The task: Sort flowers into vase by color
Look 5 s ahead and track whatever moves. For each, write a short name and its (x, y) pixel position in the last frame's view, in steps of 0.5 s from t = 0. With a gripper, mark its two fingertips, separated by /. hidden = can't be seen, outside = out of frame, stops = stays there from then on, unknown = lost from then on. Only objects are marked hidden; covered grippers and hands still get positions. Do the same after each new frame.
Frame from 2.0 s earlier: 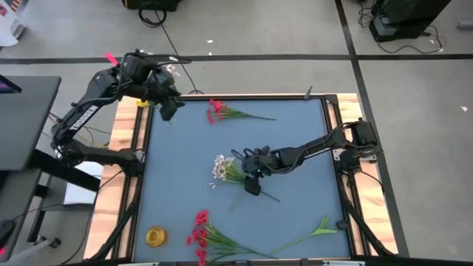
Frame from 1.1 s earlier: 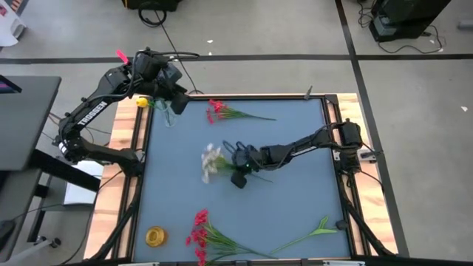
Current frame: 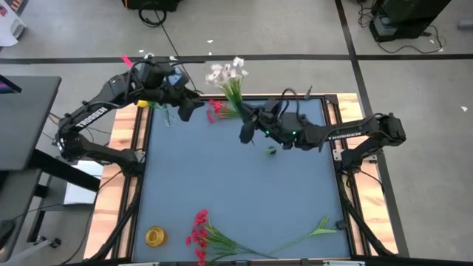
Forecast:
white flower bunch: (232, 90) (230, 84) (231, 81) (231, 78) (230, 76) (196, 75) (169, 76) (153, 77) (147, 75) (153, 79) (163, 93)
black tulip: (266, 149) (251, 176) stops
robot's left gripper: (199, 96)/(204, 104) (218, 94)/(221, 104) (235, 100)/(236, 110) (240, 101)/(240, 104) (232, 102)/(232, 102) (205, 96)/(205, 96) (167, 92)/(168, 92) (155, 89)/(155, 90) (154, 88)/(155, 89) (154, 92)/(159, 93) (151, 96)/(163, 98)
robot's right gripper: (237, 103)/(237, 103) (233, 99)/(233, 99) (235, 94)/(235, 94) (237, 91)/(237, 91) (240, 83)/(240, 80) (243, 85)/(245, 80) (244, 83)/(246, 78) (244, 82)/(246, 77) (244, 83)/(246, 78) (243, 87)/(245, 82) (242, 89)/(244, 84)

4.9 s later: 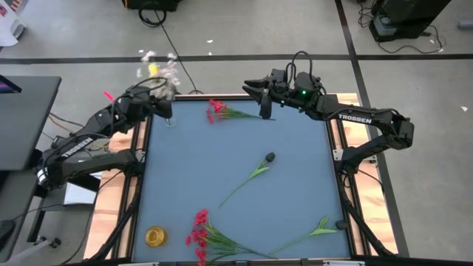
yellow tulip: hidden hidden hidden (148, 112) (149, 111) (151, 111) (154, 112) (157, 114) (159, 116) stops
robot's left gripper: (155, 96)/(165, 98) (154, 94)/(166, 97) (160, 106)/(173, 107) (157, 101)/(169, 100) (153, 97)/(166, 92) (155, 97)/(170, 91) (160, 100)/(172, 91) (163, 102)/(175, 92) (169, 106)/(180, 96) (170, 105)/(181, 95) (175, 100)/(187, 93)
robot's right gripper: (243, 88)/(245, 83) (241, 95)/(242, 90) (240, 122)/(242, 116) (202, 140)/(202, 136) (168, 127)/(169, 123) (164, 123)/(165, 122) (164, 121)/(165, 120) (162, 126)/(164, 119) (162, 123)/(166, 116) (162, 125)/(163, 121) (163, 124)/(163, 124)

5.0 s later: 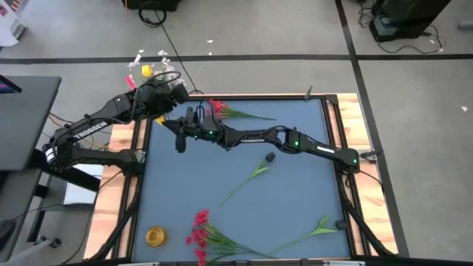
red flower bunch: (232, 113) (232, 113) (232, 113) (232, 113) (232, 113) (232, 113) (232, 113) (232, 112) (230, 109) (229, 105) (229, 101)
robot's left gripper: (175, 100)/(187, 93) (175, 100)/(190, 96) (166, 97)/(180, 97) (157, 88)/(170, 95) (140, 81)/(155, 93) (141, 81)/(154, 91) (149, 85)/(162, 92) (175, 105)/(187, 111) (176, 110)/(189, 118) (171, 117)/(185, 124) (189, 119)/(201, 129)
robot's right gripper: (163, 124)/(163, 124) (162, 128)/(162, 128) (163, 121)/(164, 119) (166, 115)/(167, 111) (167, 123)/(169, 120) (189, 121)/(193, 117) (234, 120)/(237, 114) (247, 120)/(249, 113) (247, 121)/(248, 120) (239, 119)/(240, 118) (240, 120)/(240, 120)

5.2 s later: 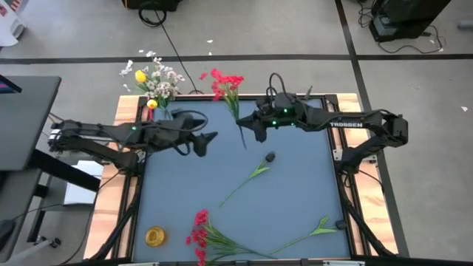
red flower bunch: (230, 99) (226, 103) (221, 106) (214, 117) (199, 130) (180, 143) (153, 175) (126, 206) (123, 218) (131, 222) (138, 223)
robot's left gripper: (205, 120)/(217, 133) (221, 108)/(232, 121) (234, 115)/(237, 120) (223, 121)/(223, 122) (220, 134)/(220, 134) (195, 153)/(195, 154) (138, 194)/(137, 195) (138, 223)/(137, 224) (140, 232)/(139, 232) (142, 236)/(140, 237) (154, 229)/(140, 239)
robot's right gripper: (237, 123)/(237, 123) (232, 127)/(232, 127) (232, 132)/(232, 131) (275, 115)/(274, 108) (285, 118)/(284, 110) stops

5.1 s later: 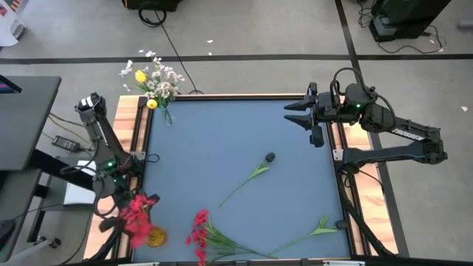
red flower bunch: (139, 222) (136, 224) (142, 224) (143, 226) (147, 226) (151, 227) (154, 225) (155, 223) (160, 225) (163, 229) (163, 229)
robot's left gripper: (151, 231)/(135, 242) (152, 228)/(138, 238) (150, 229)/(135, 239) (152, 227)/(138, 237) (151, 228)/(136, 238) (155, 225)/(140, 236) (157, 223)/(143, 234) (157, 217)/(135, 234) (165, 169)/(153, 192) (198, 157)/(199, 176) (234, 159)/(240, 173)

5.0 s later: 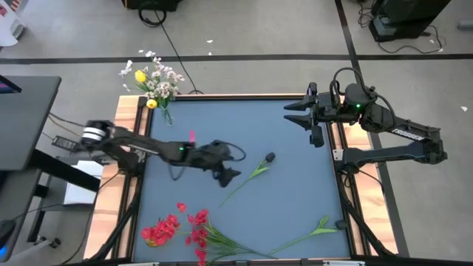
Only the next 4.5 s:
black tulip: (252, 176) (252, 176) (252, 176) (250, 176) (248, 173) (245, 163) (208, 164) (158, 183) (121, 215) (114, 236)
robot's left gripper: (234, 159)/(240, 173) (246, 161)/(254, 174) (245, 166)/(251, 176) (246, 170)/(252, 180) (244, 169)/(246, 174) (240, 164)/(240, 165) (217, 154)/(217, 154) (157, 193)/(157, 193) (130, 223)/(130, 223) (127, 239)/(127, 239)

